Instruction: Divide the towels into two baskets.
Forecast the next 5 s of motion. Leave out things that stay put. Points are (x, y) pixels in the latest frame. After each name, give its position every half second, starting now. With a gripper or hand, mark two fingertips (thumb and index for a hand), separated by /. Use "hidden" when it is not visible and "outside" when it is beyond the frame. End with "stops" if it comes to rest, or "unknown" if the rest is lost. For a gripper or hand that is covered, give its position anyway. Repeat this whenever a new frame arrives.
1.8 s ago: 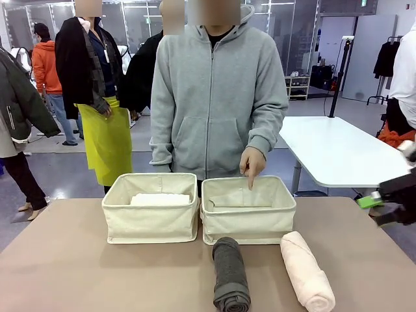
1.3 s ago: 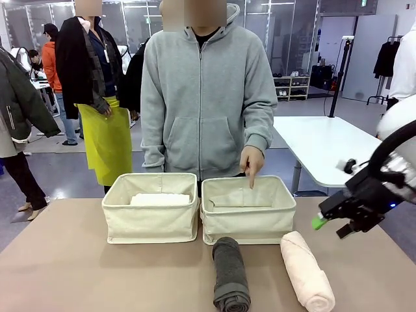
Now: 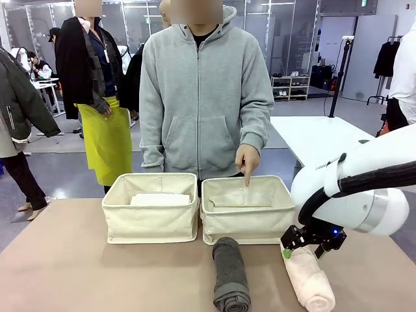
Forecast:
rolled pale pink towel: (307, 272) (307, 272) (308, 272) (310, 267) (320, 247) (328, 242) (340, 250) (356, 260) (335, 228) (314, 196) (274, 182)
robot's right gripper: (317, 256)/(288, 255) (313, 266)/(285, 266) (305, 274)/(291, 275) (305, 270)/(295, 271) (310, 246)/(300, 249) (313, 246)/(309, 253) (321, 259)/(322, 268) (335, 268)/(339, 279) (334, 261)/(338, 272) (302, 208)/(307, 217) (264, 189)/(268, 195)

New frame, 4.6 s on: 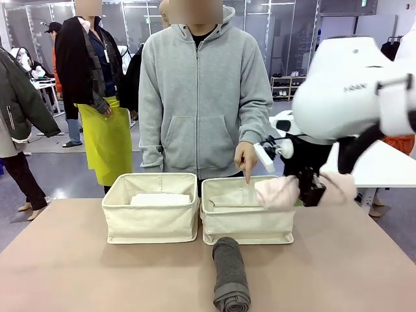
rolled pale pink towel: (306, 191) (266, 180) (245, 188) (243, 189) (241, 192) (240, 199) (239, 206) stops
robot's right gripper: (295, 202)/(300, 210) (258, 188)/(261, 194) (239, 193)/(241, 199) (236, 193)/(239, 200) (235, 187)/(239, 198) (236, 184)/(241, 197) (236, 185)/(240, 197) (236, 185)/(240, 197) (239, 188)/(241, 197) (297, 188)/(296, 192) (365, 206)/(367, 199)

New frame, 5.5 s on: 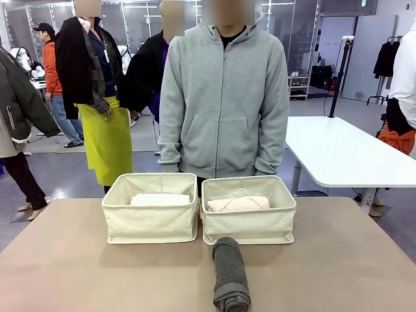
hand on the left: outside (170, 176)/(164, 186) (163, 165)/(155, 177) (162, 167)/(155, 181) (155, 166)/(148, 181) (150, 168)/(145, 184) (150, 169)/(145, 185) (150, 170)/(145, 185) stops
robot's right gripper: outside outside outside outside (383, 260)/(379, 234) (329, 261)/(315, 238) (284, 266)/(263, 246) (263, 274)/(237, 258) (250, 280)/(221, 270) (243, 278)/(212, 274) (241, 280)/(223, 283)

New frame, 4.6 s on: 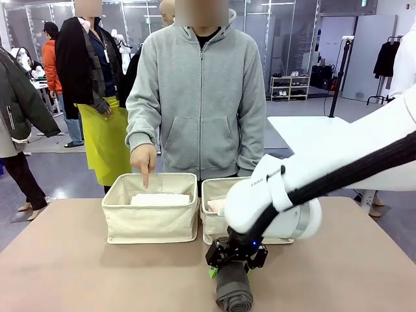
rolled dark gray towel: (232, 275) (234, 275) (239, 267) (254, 242) (263, 235) (263, 236) (216, 191) (185, 182) (162, 185) stops
robot's right gripper: (243, 279)/(213, 277) (239, 281)/(225, 283) (239, 277)/(228, 279) (255, 246)/(247, 252) (261, 240)/(254, 247) (261, 240)/(254, 247) (219, 198)/(216, 205) (189, 183)/(188, 190) (162, 188)/(162, 195) (161, 184)/(162, 191) (162, 178)/(163, 196)

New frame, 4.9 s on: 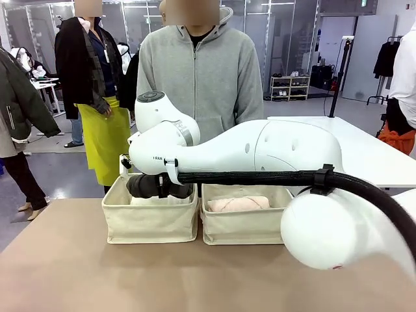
rolled dark gray towel: (160, 186) (157, 184) (158, 197) stops
hand on the right: outside outside outside outside outside outside outside (229, 189)/(235, 199) outside (223, 186)/(229, 196) (214, 188)/(219, 198)
robot's right gripper: (163, 183)/(164, 195) (160, 178)/(160, 194) (160, 171)/(161, 191) (161, 172)/(161, 191) (161, 172)/(161, 191) (162, 172)/(161, 191) (171, 164)/(162, 178) (202, 179)/(188, 182) (245, 202)/(236, 193) (314, 216)/(310, 201) (413, 241)/outside

